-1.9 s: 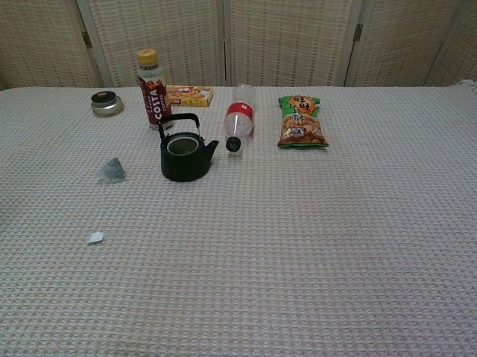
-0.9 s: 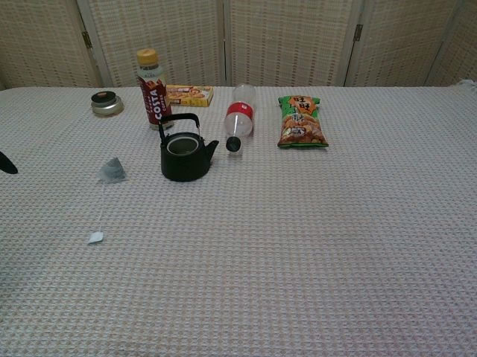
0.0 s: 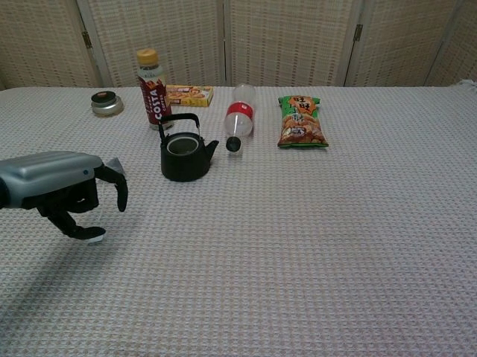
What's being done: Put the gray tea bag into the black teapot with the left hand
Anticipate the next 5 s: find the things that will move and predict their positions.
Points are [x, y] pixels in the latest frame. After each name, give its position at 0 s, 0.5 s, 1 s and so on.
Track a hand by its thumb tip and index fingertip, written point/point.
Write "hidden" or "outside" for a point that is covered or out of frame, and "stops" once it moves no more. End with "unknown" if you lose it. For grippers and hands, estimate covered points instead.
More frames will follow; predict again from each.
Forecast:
gray tea bag: [112, 172] [112, 172] [112, 172] [112, 172] [112, 172] [112, 172] [114, 176] [181, 185] [174, 124] [240, 141] [213, 146]
left robot hand: [105, 231]/[122, 210] [106, 242]/[120, 224] [100, 242]/[112, 226] [95, 243]/[106, 228] [95, 240]/[102, 230] [95, 233]/[100, 224] [106, 181]/[111, 172] [142, 111]/[147, 103] [186, 60]/[190, 51] [206, 51]/[210, 42] [201, 60]/[206, 51]

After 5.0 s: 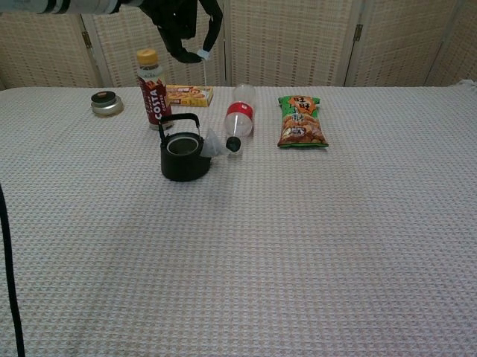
gray tea bag: [213, 146] [194, 128] [192, 132] [187, 139] [183, 146] stops
left robot hand: [201, 60]/[206, 51] [192, 60]/[196, 52] [179, 64]/[183, 57] [157, 69]/[161, 62] [137, 83]/[141, 76] [113, 147]/[138, 122] [86, 197]/[144, 127] [107, 158]/[161, 120] [128, 147]/[177, 125] [135, 155]/[179, 136] [136, 161]/[180, 142]

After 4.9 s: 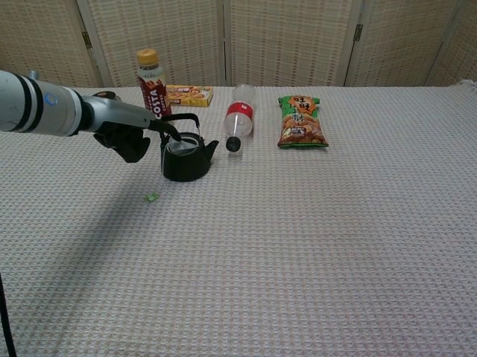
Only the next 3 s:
left robot hand: [136, 160]/[180, 141] [136, 164]/[179, 147] [134, 171]/[178, 152] [138, 165]/[183, 144] [95, 135]/[161, 100] outside outside

